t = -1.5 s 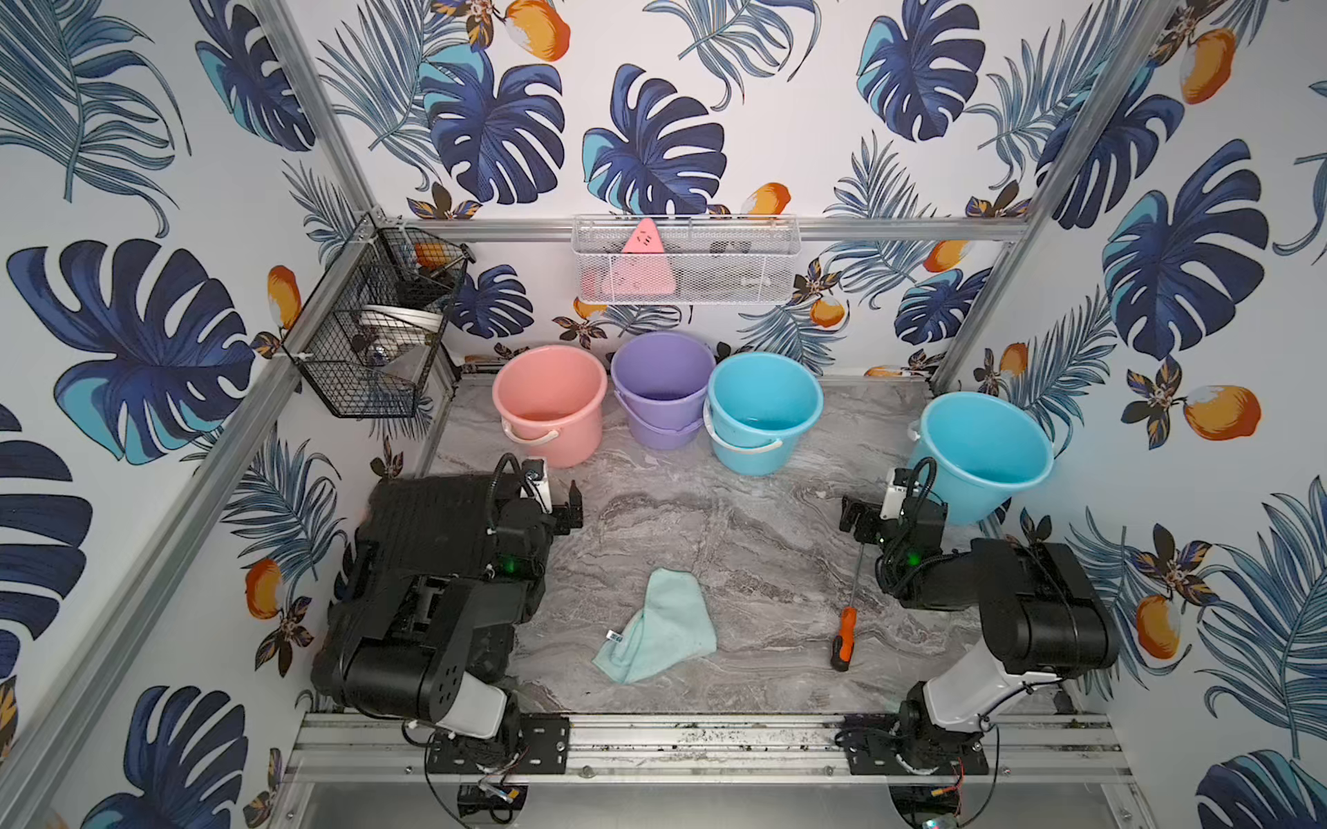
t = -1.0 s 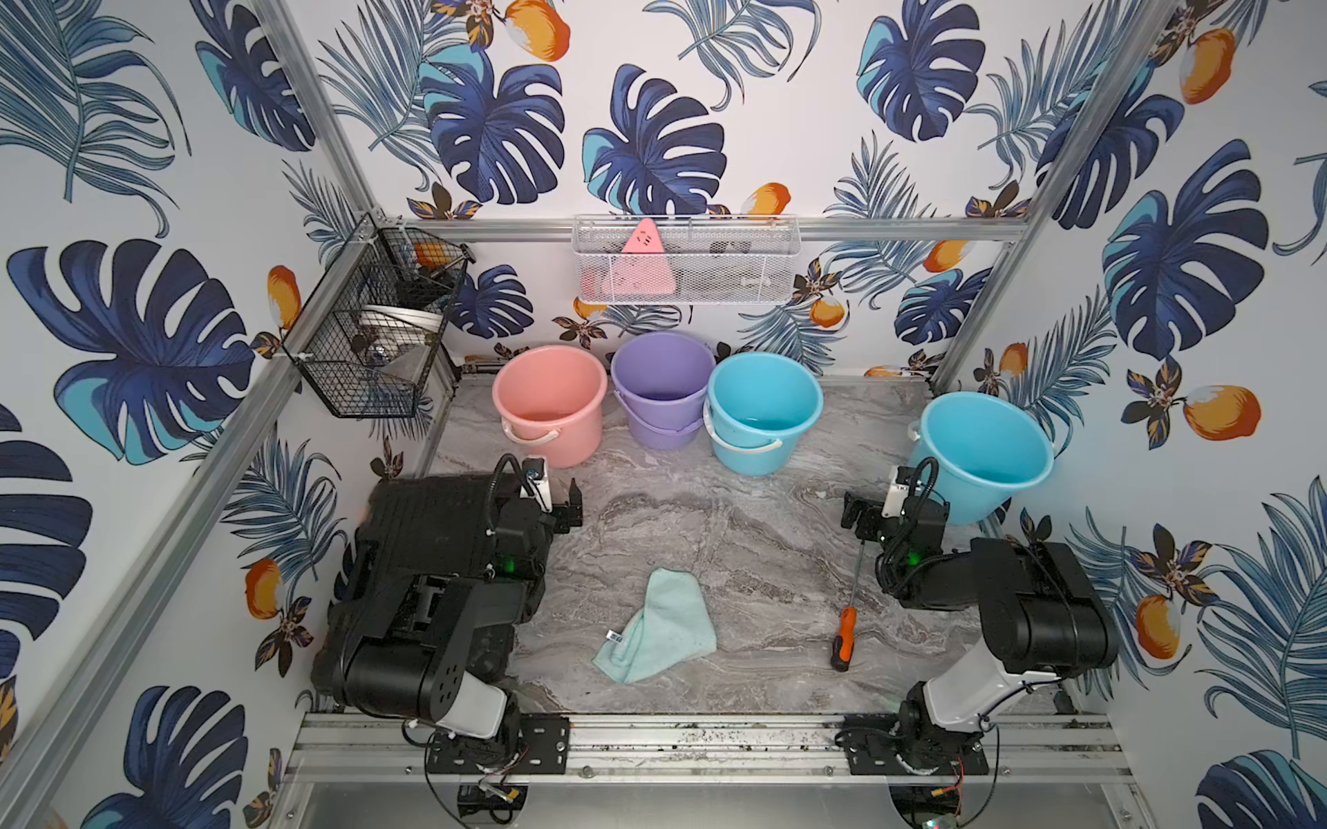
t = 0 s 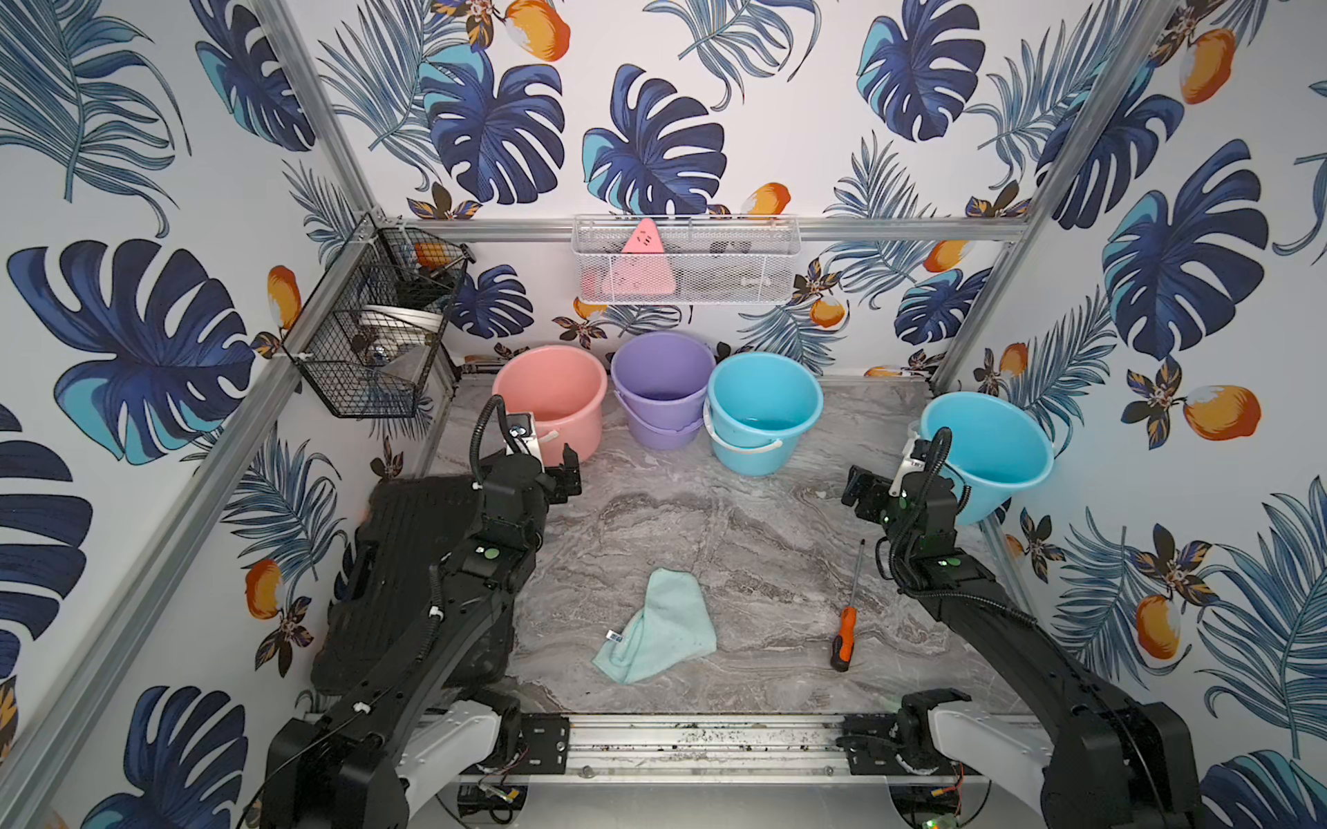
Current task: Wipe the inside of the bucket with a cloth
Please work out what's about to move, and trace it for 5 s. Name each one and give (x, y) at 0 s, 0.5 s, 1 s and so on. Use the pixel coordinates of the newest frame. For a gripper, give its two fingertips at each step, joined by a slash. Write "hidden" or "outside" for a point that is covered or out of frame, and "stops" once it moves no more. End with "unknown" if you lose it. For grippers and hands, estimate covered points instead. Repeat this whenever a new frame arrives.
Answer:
mint green cloth: (661, 630) (661, 630) (661, 630) (663, 633) (665, 635) (681, 621) (698, 609) (706, 609) (709, 609) stops
robot's left gripper: (508, 451)/(566, 448) (527, 474)/(584, 471) (533, 485)/(589, 482) (528, 487)/(585, 483) (528, 484)/(583, 477) (530, 451)/(573, 434) (520, 455)/(544, 432) (519, 434)/(537, 411) (521, 437)/(538, 416) (526, 437)/(538, 421) (515, 434)/(521, 426)
robot's right gripper: (853, 469)/(901, 484) (767, 507)/(808, 513) (669, 609)/(714, 588) (645, 642)/(689, 610) (666, 637)/(680, 627) (695, 613)/(700, 611) (715, 595)/(720, 593) (724, 599)/(728, 597) stops

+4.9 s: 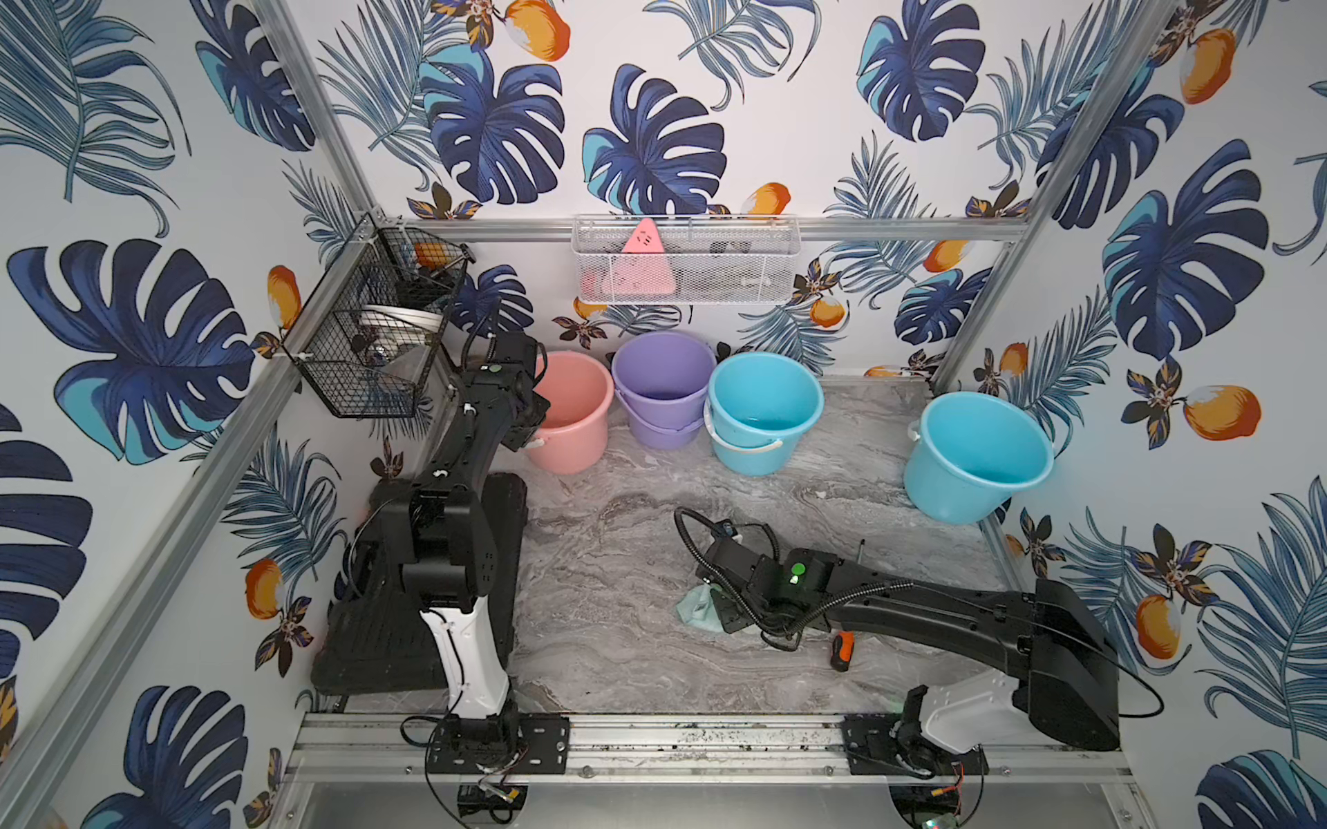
pink bucket: (558, 410) (561, 417) (565, 424) (593, 464) (660, 537) (712, 583) (728, 587) stops
mint green cloth: (713, 607) (734, 584) (755, 561) (788, 522) (770, 505) (742, 527) (715, 582) (709, 596) (706, 602) stops
robot's left gripper: (519, 435)/(526, 425) (507, 434)/(512, 428) (506, 439)/(511, 432) (529, 478)/(536, 473) (601, 544)/(609, 542) (650, 563)/(658, 563) stops
robot's right gripper: (729, 598)/(734, 596) (735, 593)/(739, 591) (758, 566)/(763, 564) (808, 523)/(813, 523) (809, 489)/(814, 489) (744, 529)/(748, 527) (715, 583)/(719, 581) (712, 608)/(716, 605) (698, 608)/(701, 605) (717, 590)/(719, 587) (738, 586)/(740, 581)

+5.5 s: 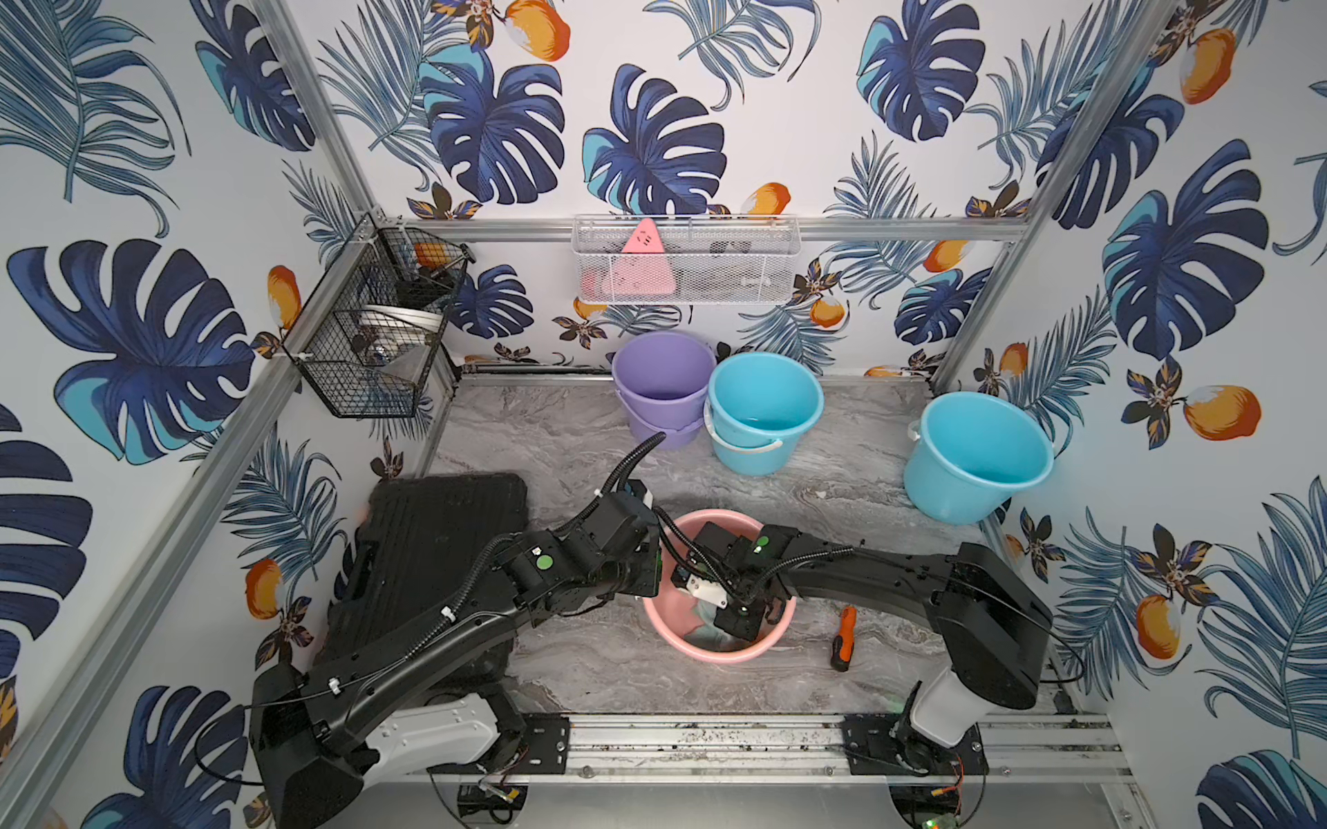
mint green cloth: (719, 616) (701, 624) (681, 589) (699, 596) (713, 619) (702, 629) (682, 610) (678, 585) (698, 613) (699, 616) (692, 577)
robot's right gripper: (735, 622)/(736, 618) (704, 640)/(706, 636) (692, 587)/(695, 584) (724, 570)/(726, 566) (739, 611)/(740, 607) (717, 651)/(718, 647) (684, 621)/(686, 617) (691, 572)/(694, 569) (729, 593)/(731, 588) (714, 625)/(716, 621) (704, 561)/(707, 556)

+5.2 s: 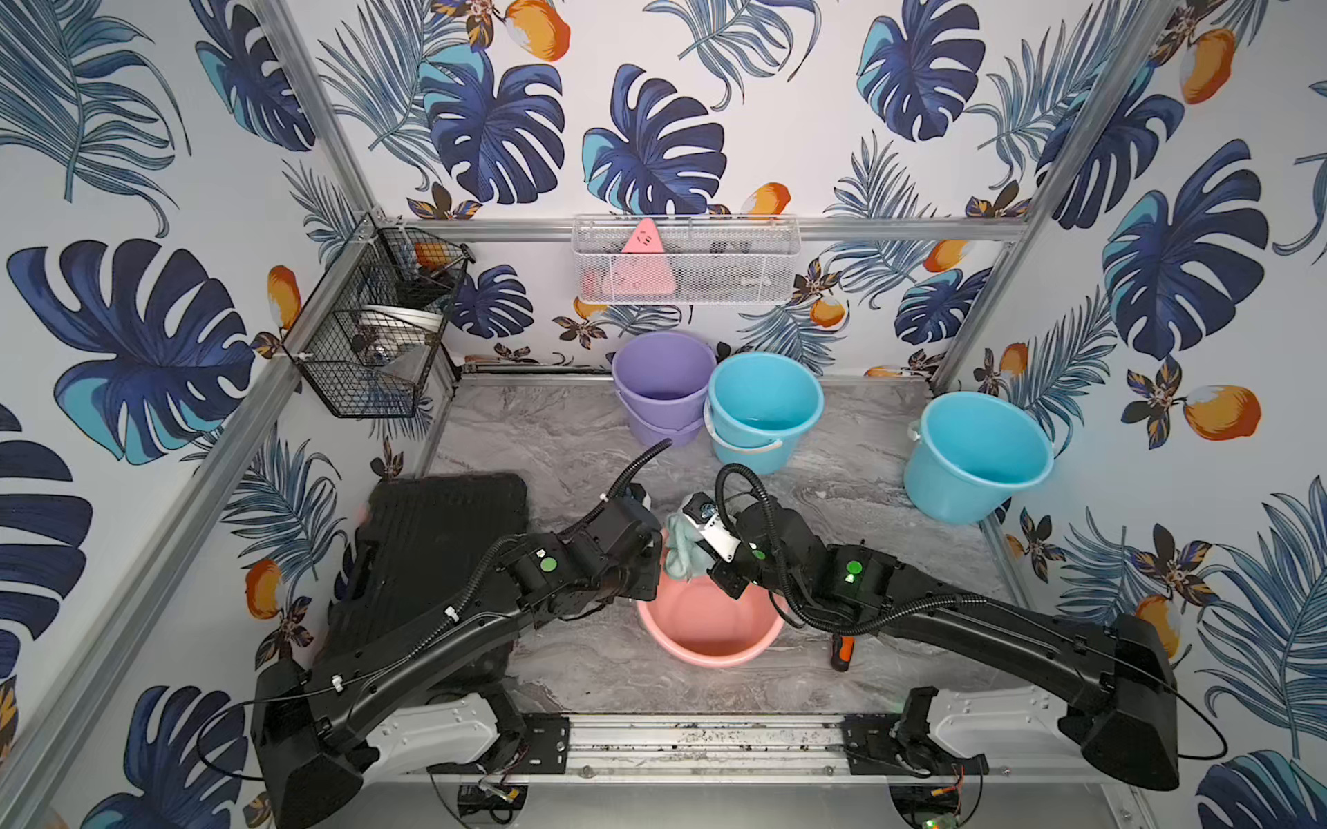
mint green cloth: (688, 549) (683, 571) (681, 573) (695, 553) (704, 555) (706, 569) (708, 584) (716, 594) (727, 602) (725, 610) (712, 614)
robot's right gripper: (698, 539)/(701, 535) (692, 566)/(695, 562) (688, 578)/(691, 574) (703, 538)/(707, 534) (726, 546)/(728, 542) (723, 579)/(724, 574) (714, 576)/(716, 571) (736, 571)/(738, 566) (750, 590)/(752, 585) (735, 613)/(736, 608) (720, 623)/(721, 619)

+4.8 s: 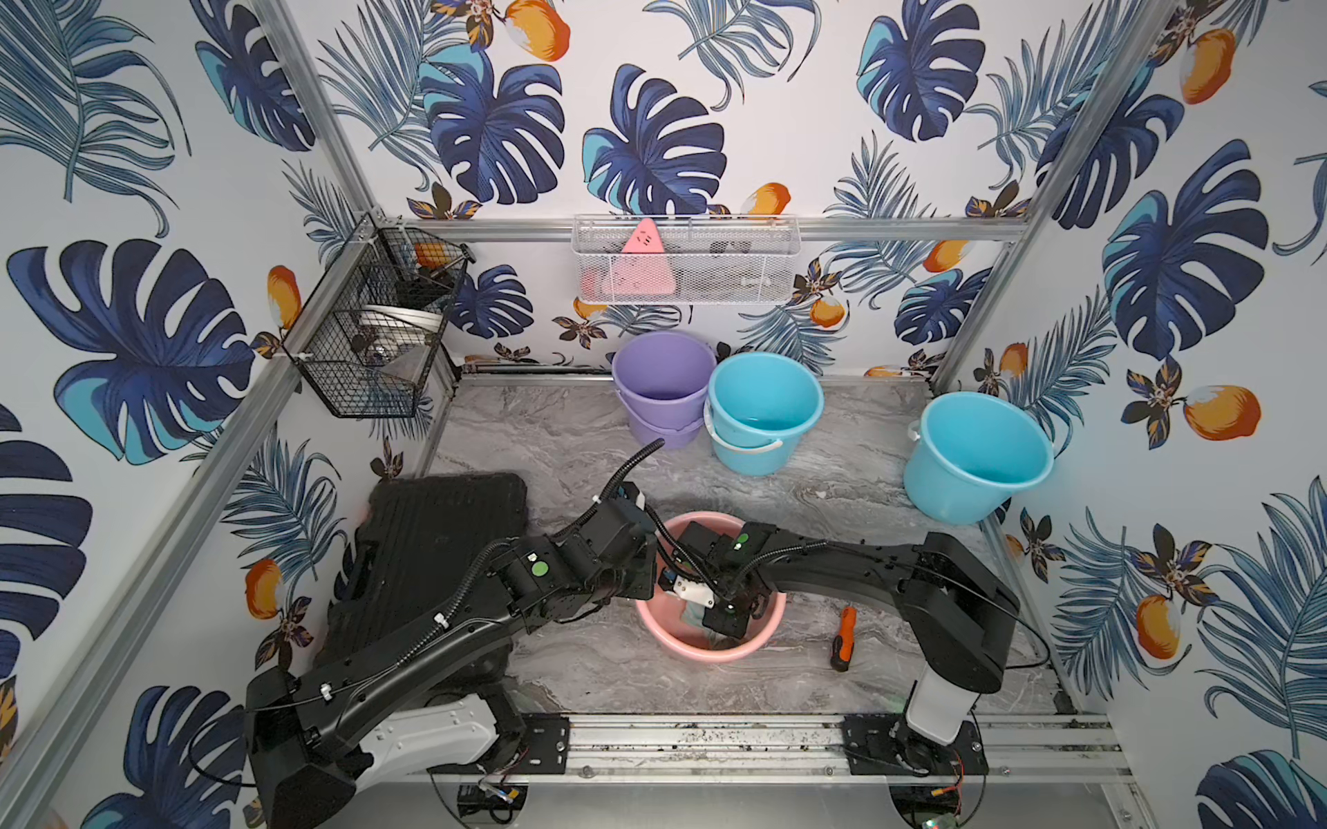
robot's right gripper: (724, 622)/(725, 618) (721, 613)/(722, 608) (740, 604)/(743, 600) (731, 625)/(734, 621) (713, 630)/(716, 626) (710, 607)/(714, 604) (710, 612)/(714, 609) (688, 624)/(692, 623) (704, 623)/(709, 622) (716, 622)/(720, 621) (711, 603)/(716, 601)

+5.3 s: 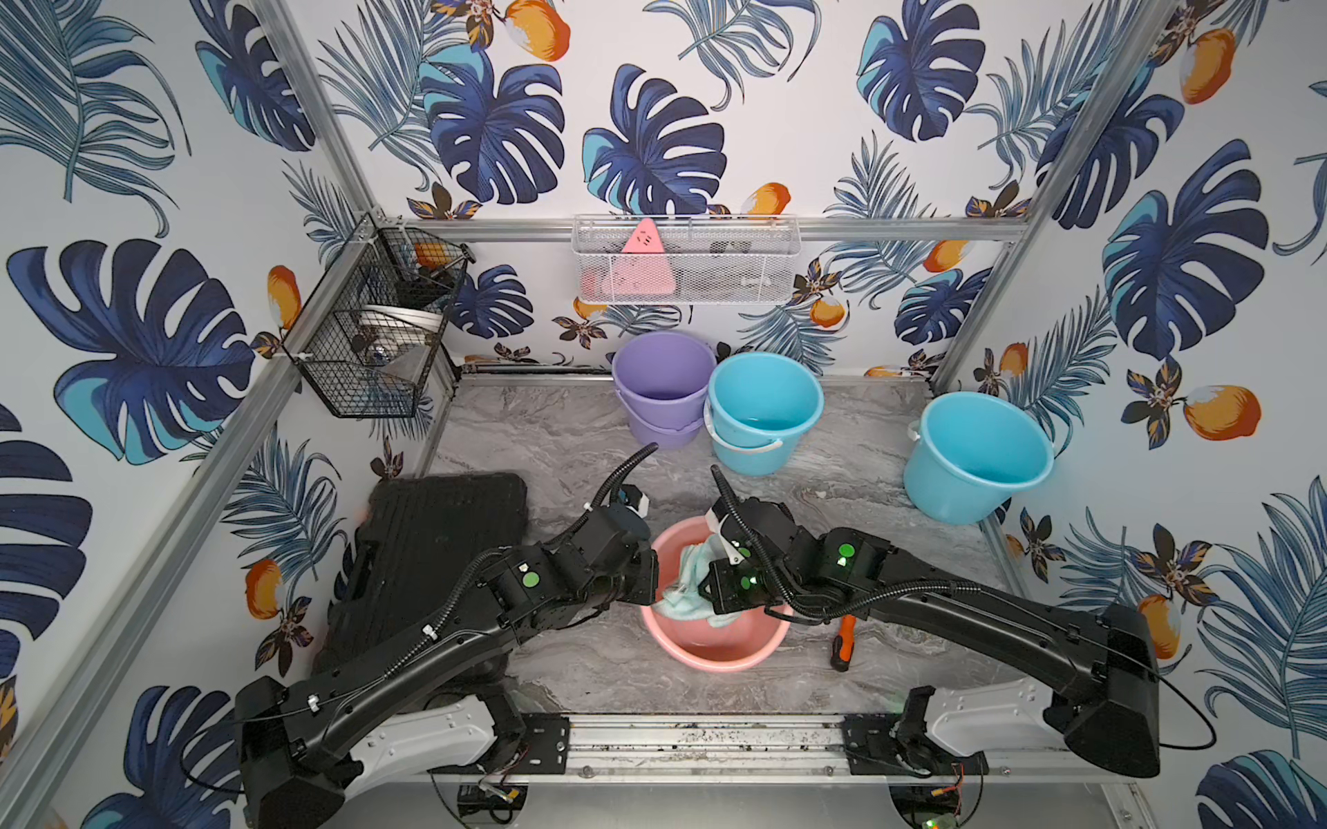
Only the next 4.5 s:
mint green cloth: (695, 587) (687, 596) (681, 600) (687, 582) (688, 555) (692, 553) (697, 577) (704, 606) (705, 590) (696, 542)
robot's right gripper: (701, 590)/(705, 590) (666, 597)/(670, 598) (669, 617)/(674, 618) (679, 593)/(683, 594) (690, 546)/(694, 544) (687, 558)/(688, 552) (695, 575)/(695, 570) (703, 607)/(701, 602) (713, 600)/(712, 595) (700, 550)/(699, 544)

